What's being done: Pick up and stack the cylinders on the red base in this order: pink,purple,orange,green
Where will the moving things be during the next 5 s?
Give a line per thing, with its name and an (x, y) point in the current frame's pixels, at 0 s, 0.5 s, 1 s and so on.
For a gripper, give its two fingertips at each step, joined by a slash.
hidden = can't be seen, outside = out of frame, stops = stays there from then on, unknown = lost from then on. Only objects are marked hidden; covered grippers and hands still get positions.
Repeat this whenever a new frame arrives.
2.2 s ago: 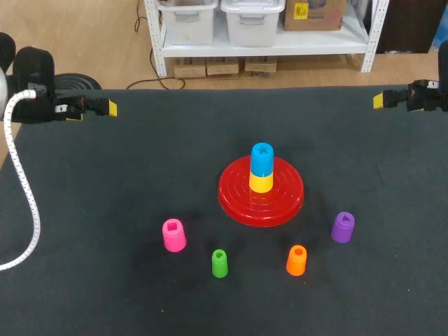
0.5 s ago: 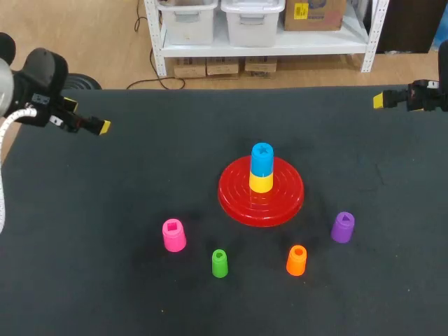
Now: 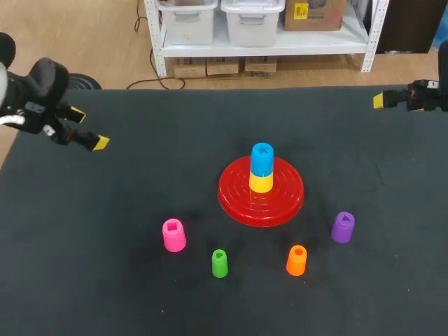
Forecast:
left gripper: (107, 144)/(84, 118) (87, 153)/(85, 123) (75, 187)/(88, 152) (73, 194)/(85, 158) (71, 200)/(83, 165) (69, 206)/(81, 170) stops
right gripper: (374, 103)/(410, 107) (374, 103)/(410, 107) (374, 103)/(410, 107) (374, 103)/(410, 107) (374, 103)/(410, 107) (374, 103)/(410, 107) (374, 103)/(410, 107) (323, 112)/(355, 98) (258, 132)/(279, 98) (240, 144)/(254, 104) (204, 170)/(215, 127)

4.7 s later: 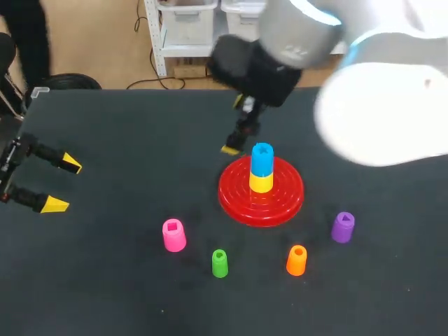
pink cylinder: (174, 235) (174, 235) (174, 235) (174, 235) (174, 235) (174, 235) (174, 236) (187, 206) (203, 168) (220, 131) (245, 128)
right gripper: (228, 153)/(239, 108) (188, 182)/(198, 139) (185, 200)/(191, 157) (171, 233)/(175, 190) (171, 252)/(174, 211) (174, 255)/(175, 217) (175, 251)/(175, 225) (187, 217)/(188, 197) (203, 176)/(205, 159) (218, 135)/(221, 121) (243, 130)/(247, 118)

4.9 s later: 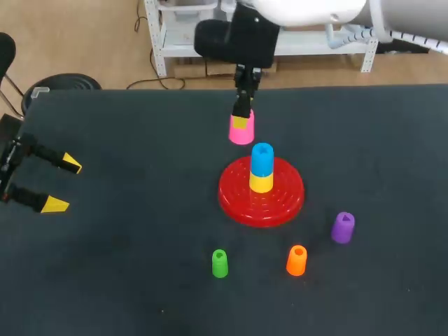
pink cylinder: (242, 126) (259, 137) (264, 146) stops
right gripper: (239, 128)/(244, 116) (256, 139)/(262, 126) (261, 148)/(268, 134) stops

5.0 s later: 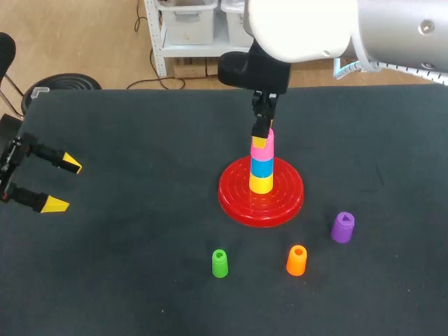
right gripper: (259, 147)/(265, 133) (262, 141)/(270, 127) (261, 143)/(268, 129) (262, 144)/(268, 131) (261, 146)/(267, 132) (259, 147)/(265, 133) (258, 148)/(265, 132) (257, 150)/(266, 129) (256, 147)/(269, 120) (277, 156)/(297, 125) (319, 202)/(351, 171)

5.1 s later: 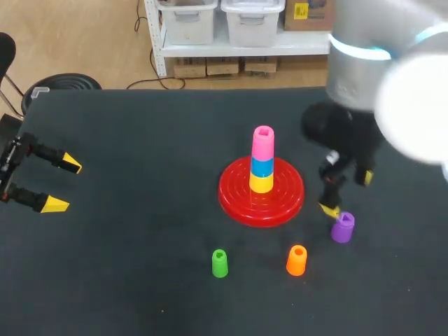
purple cylinder: (343, 228) (343, 228) (343, 228) (343, 228) (343, 228) (343, 228) (343, 228) (340, 226) (334, 207) (313, 152) (282, 125)
right gripper: (329, 216)/(363, 185) (340, 238)/(372, 207) (340, 236)/(366, 209) (334, 237)/(359, 209) (330, 240)/(355, 211) (330, 243)/(355, 214) (332, 241)/(354, 216) (336, 231)/(347, 218) (331, 212)/(341, 199) (315, 156)/(319, 142) (284, 127)/(287, 114)

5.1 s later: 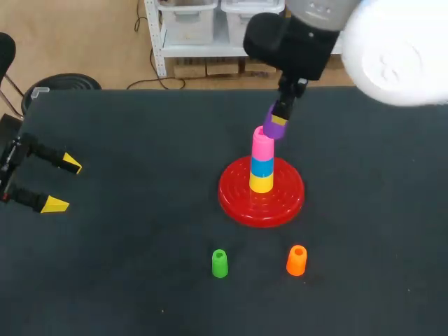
purple cylinder: (276, 121) (269, 126) (266, 126) stops
right gripper: (278, 123)/(280, 111) (271, 125)/(273, 113) (267, 125)/(272, 114) (266, 123)/(270, 112) (267, 123)/(272, 112) (268, 123)/(273, 111) (269, 123)/(274, 111) (264, 124)/(267, 112) (258, 127)/(263, 112) (256, 131)/(267, 108) (258, 139)/(276, 106)

